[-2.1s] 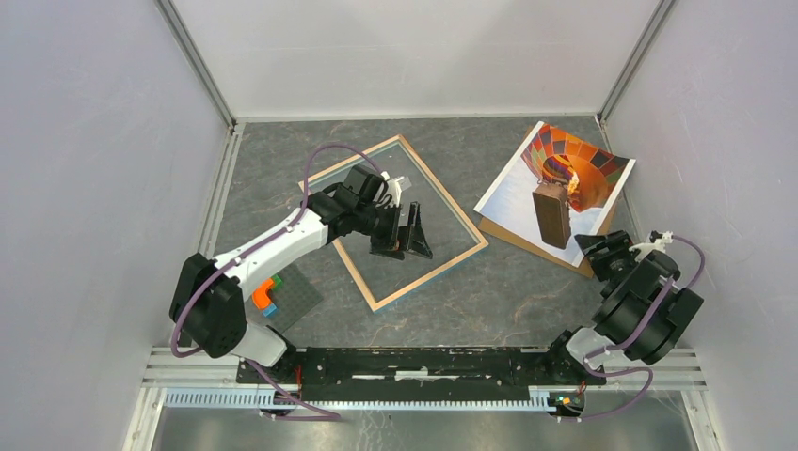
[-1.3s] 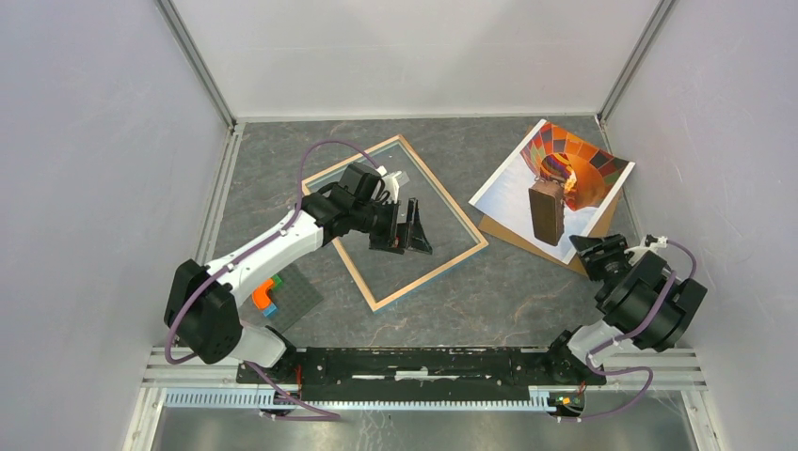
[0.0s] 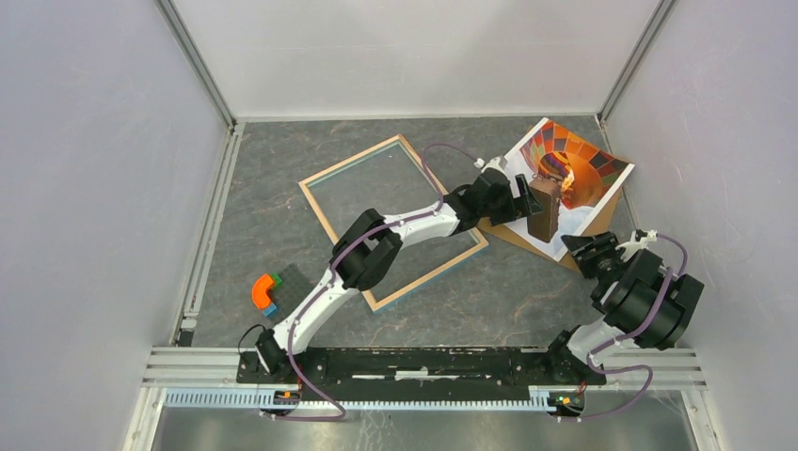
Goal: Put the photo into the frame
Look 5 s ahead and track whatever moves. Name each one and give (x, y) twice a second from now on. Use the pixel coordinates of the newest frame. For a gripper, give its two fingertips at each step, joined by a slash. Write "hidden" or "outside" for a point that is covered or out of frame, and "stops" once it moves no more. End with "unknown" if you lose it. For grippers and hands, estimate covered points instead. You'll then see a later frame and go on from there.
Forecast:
robot's left gripper: (517, 218)/(543, 210) (525, 227)/(549, 212) (525, 229)/(548, 212) (525, 229)/(546, 211) (526, 230)/(547, 211) (523, 223)/(549, 215) (488, 188)/(512, 181) (459, 184)/(486, 181) (457, 186)/(484, 180) (474, 187)/(486, 176) (476, 183)/(480, 177)
robot's right gripper: (563, 236)/(570, 247) (554, 229)/(560, 241) (554, 230)/(561, 245) (553, 234)/(557, 250) (549, 231)/(552, 248) (560, 226)/(579, 247) (541, 220)/(562, 235) (537, 222)/(558, 235) stops

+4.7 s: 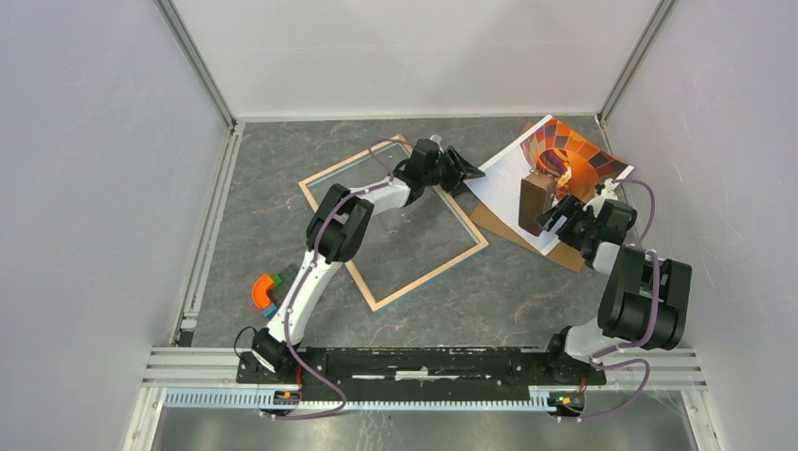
hot-air balloon photo: (549, 182) (550, 181) (546, 187) (541, 193) (534, 193) (432, 133) (422, 165) (406, 200) (400, 214) stops
robot's left gripper: (475, 185)/(484, 174) (480, 174)/(480, 174) (486, 171)/(486, 171) (483, 176)/(483, 176) (449, 167)/(472, 152) (334, 121)/(361, 116) (325, 137)/(357, 136) (347, 170)/(381, 172) (343, 177)/(380, 183) (343, 179)/(382, 187) (331, 180)/(372, 187)
robot's right gripper: (537, 218)/(557, 230) (536, 216)/(564, 227) (491, 210)/(522, 192) (512, 220)/(526, 210) (516, 206)/(516, 206) (420, 132)/(420, 132) (449, 188)/(449, 188) (443, 236)/(443, 236) (430, 251)/(430, 251) (432, 250)/(432, 250) (420, 249)/(420, 249)

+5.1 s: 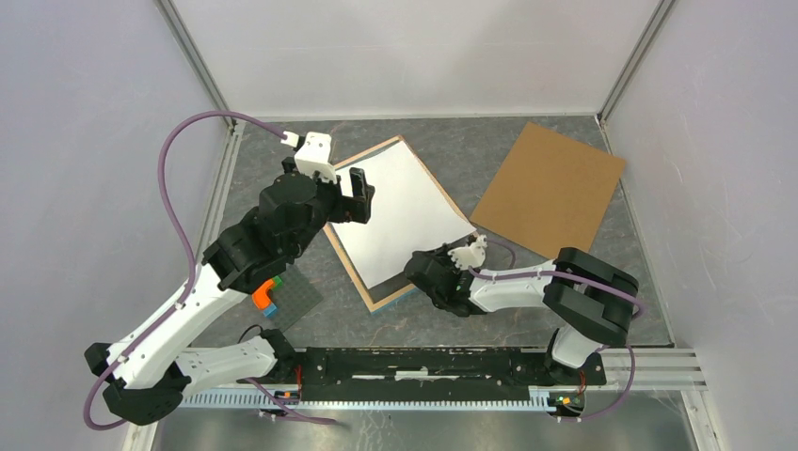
robot's left gripper: (330, 180)/(372, 187) (330, 180)/(371, 187) (330, 181)/(371, 188) (327, 183)/(368, 188) (328, 180)/(367, 180) (417, 191)/(446, 188) (459, 180)/(489, 179) (460, 188)/(489, 188) (471, 203)/(501, 198) (483, 204)/(507, 192) (482, 203)/(495, 196)
robot's right gripper: (417, 252)/(417, 252) (415, 250)/(415, 250) (409, 245)/(423, 261) (407, 255)/(435, 269) (466, 238)/(501, 237) (514, 218)/(547, 223) (550, 231)/(580, 245) (558, 235)/(587, 253) stops

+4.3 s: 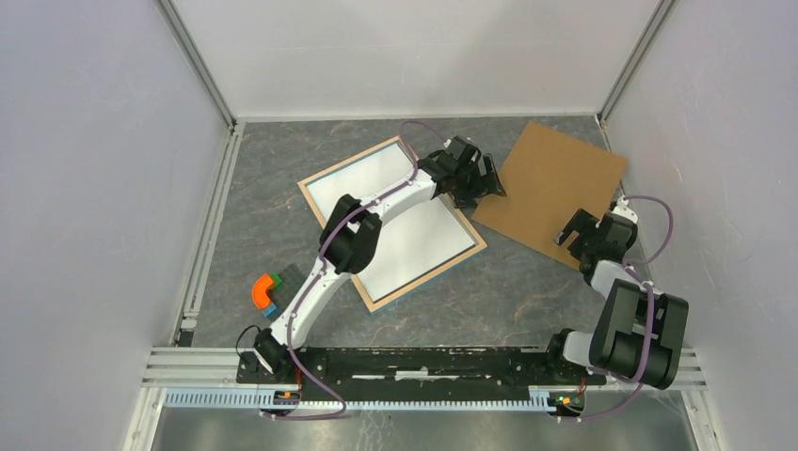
brown backing board: (552, 193) (541, 197) (529, 200) (519, 203) (516, 202) (516, 202) (521, 202) (525, 187) (511, 177) (501, 179) (496, 185)
robot's left gripper: (480, 207)/(506, 196) (482, 203)/(499, 194) (478, 216)/(485, 211) (459, 238)/(469, 228) (458, 229)/(473, 220) (461, 235)/(476, 227) (472, 236)/(473, 236) (479, 210)/(479, 210) (468, 201)/(468, 201) (461, 205)/(461, 205) (455, 210)/(455, 210)
robot's right gripper: (559, 234)/(587, 252) (560, 234)/(588, 251) (540, 231)/(569, 244) (527, 236)/(555, 245) (525, 235)/(554, 243) (525, 235)/(554, 243) (525, 235)/(553, 243) (506, 232)/(540, 228) (478, 257)/(497, 230) (490, 242)/(511, 220) (491, 232)/(516, 214)

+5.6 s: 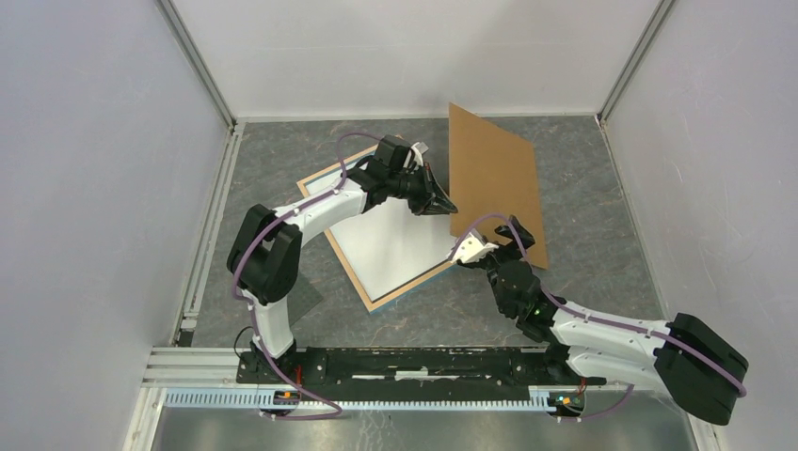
brown backing board: (496, 187) (494, 189) (492, 185) (490, 186) (498, 184) (511, 176) (512, 171) (461, 184) (419, 198) (406, 203) (398, 205)
robot's left gripper: (456, 211)/(456, 211) (454, 210)/(454, 210) (456, 204)/(456, 204) (454, 206)/(454, 206) (447, 208)/(461, 197) (382, 167)/(413, 166) (341, 168)/(377, 176) (319, 179)/(358, 188) (312, 189)/(350, 199) (325, 197)/(361, 205) (326, 198)/(362, 205)
robot's right gripper: (483, 235)/(509, 215) (472, 238)/(502, 215) (462, 251)/(483, 226) (476, 235)/(487, 224) (491, 217)/(491, 217) (519, 201)/(519, 201) (535, 184)/(535, 184) (499, 193)/(499, 193) (457, 206)/(457, 206) (449, 213)/(449, 213) (439, 218)/(439, 218)

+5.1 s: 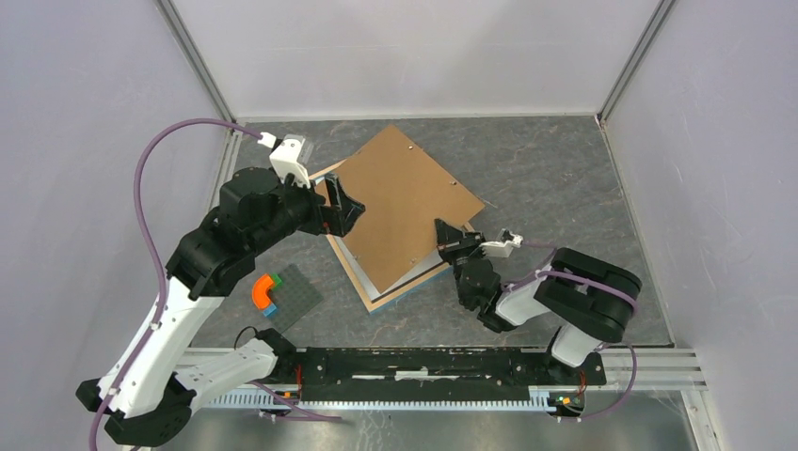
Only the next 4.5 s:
brown backing board: (395, 206) (390, 204) (386, 211) (384, 216) (384, 218) (384, 219) (384, 219) (385, 219) (406, 226) (414, 229)
wooden picture frame: (388, 218) (385, 218) (385, 218) (385, 218) (384, 218) (384, 218) (384, 218) (385, 217) (406, 225) (414, 228)
robot's left gripper: (327, 198)/(363, 205) (329, 201)/(365, 208) (332, 203)/(368, 210) (334, 204)/(369, 211) (334, 204)/(369, 211) (331, 214)/(367, 218) (334, 260)/(363, 247) (344, 277)/(371, 261) (358, 275)/(388, 263) (357, 271)/(387, 260)
robot's right gripper: (438, 218)/(438, 218) (431, 220)/(431, 220) (423, 224)/(437, 238) (407, 235)/(426, 250) (399, 249)/(422, 262) (405, 268)/(435, 265) (451, 220)/(481, 216) (451, 216)/(476, 217) (466, 254)/(488, 256) (475, 263)/(503, 262)

